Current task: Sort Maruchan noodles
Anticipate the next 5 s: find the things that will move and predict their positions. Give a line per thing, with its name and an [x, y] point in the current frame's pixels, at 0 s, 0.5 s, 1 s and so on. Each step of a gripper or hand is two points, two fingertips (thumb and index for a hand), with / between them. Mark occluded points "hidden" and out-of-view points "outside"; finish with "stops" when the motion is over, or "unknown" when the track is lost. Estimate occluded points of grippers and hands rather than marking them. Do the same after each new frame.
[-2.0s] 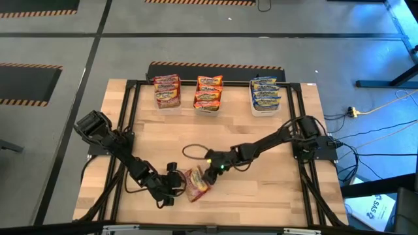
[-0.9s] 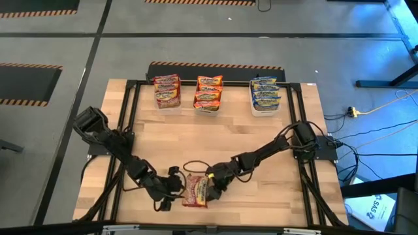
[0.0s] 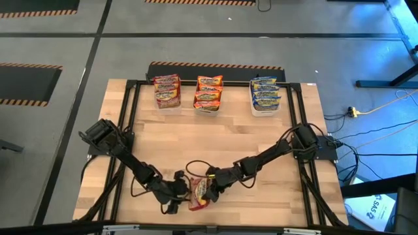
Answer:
dark red Maruchan noodle packet: [199, 193] [200, 191] [199, 188] [200, 189] [201, 191] [200, 187] [199, 186] [199, 186] [199, 186] [199, 186] [198, 175]
robot's left gripper: [192, 193]/[191, 200] [194, 191]/[193, 198] [194, 190]/[193, 197] [191, 185]/[190, 192] [197, 180]/[197, 189] [201, 178]/[199, 190] [201, 178]/[199, 188] [200, 181]/[199, 185] stops
robot's right gripper: [201, 197]/[205, 192] [198, 192]/[203, 187] [200, 189]/[202, 185] [202, 191]/[203, 188] [204, 195]/[204, 191] [202, 191]/[202, 187] [200, 187]/[200, 183] [200, 189]/[200, 183] [210, 190]/[210, 183] [222, 185]/[223, 179] [230, 190]/[232, 184]

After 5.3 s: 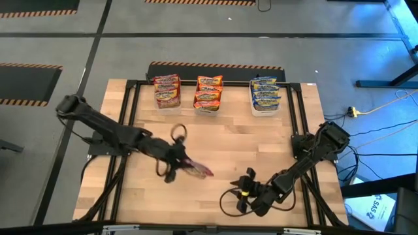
dark red Maruchan noodle packet: [197, 169] [185, 133] [174, 102] [170, 97] [168, 97] [168, 100] [167, 101] stops
passerby's hand: outside outside outside outside outside outside outside [14, 86]/[15, 92] [18, 36]/[23, 40] outside outside
robot's left gripper: [196, 166]/[195, 168] [179, 114]/[179, 116] [172, 99]/[173, 101] [168, 92]/[169, 93] [166, 91]/[167, 93] [169, 96]/[170, 97] [163, 97]/[166, 101] [171, 93]/[173, 98] [183, 126]/[182, 131] [180, 142]/[180, 143] [174, 135]/[174, 135]
robot's right gripper: [229, 190]/[231, 184] [227, 185]/[230, 179] [228, 186]/[230, 180] [228, 184]/[231, 178] [228, 184]/[230, 179] [228, 185]/[230, 180] [228, 185]/[230, 180] [227, 187]/[230, 181] [226, 168]/[226, 166] [246, 149]/[245, 148] [250, 140]/[250, 139]

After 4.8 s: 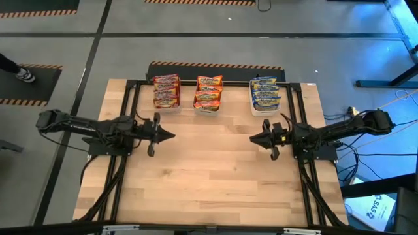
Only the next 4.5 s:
robot's left gripper: [175, 136]/[175, 136] [173, 134]/[173, 134] [168, 132]/[168, 132] stops
robot's right gripper: [250, 140]/[250, 139] [252, 137]/[252, 136] [256, 132]/[256, 130] [259, 131]/[259, 130] stops

